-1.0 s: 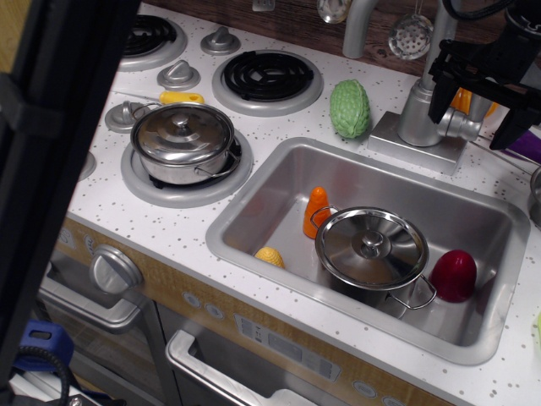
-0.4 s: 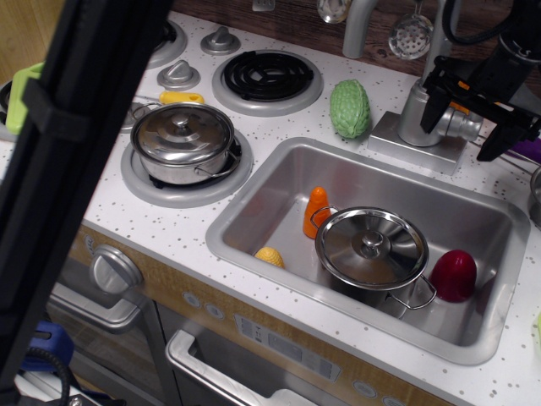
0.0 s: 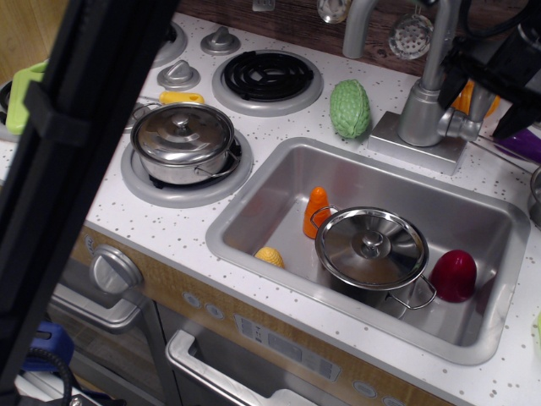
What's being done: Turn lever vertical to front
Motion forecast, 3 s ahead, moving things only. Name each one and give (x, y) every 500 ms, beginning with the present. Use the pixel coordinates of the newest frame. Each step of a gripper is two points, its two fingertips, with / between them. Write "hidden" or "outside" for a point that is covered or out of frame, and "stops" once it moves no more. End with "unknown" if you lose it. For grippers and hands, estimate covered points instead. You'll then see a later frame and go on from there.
grey faucet lever: (478, 106) (478, 106) (478, 106) (473, 119) (462, 146) stops
black gripper: (444, 108)/(497, 138) (464, 84)/(515, 113) (471, 85)/(505, 99) (460, 110)/(491, 123) (445, 159)/(473, 169) (439, 158)/(483, 174) (433, 156)/(493, 179)

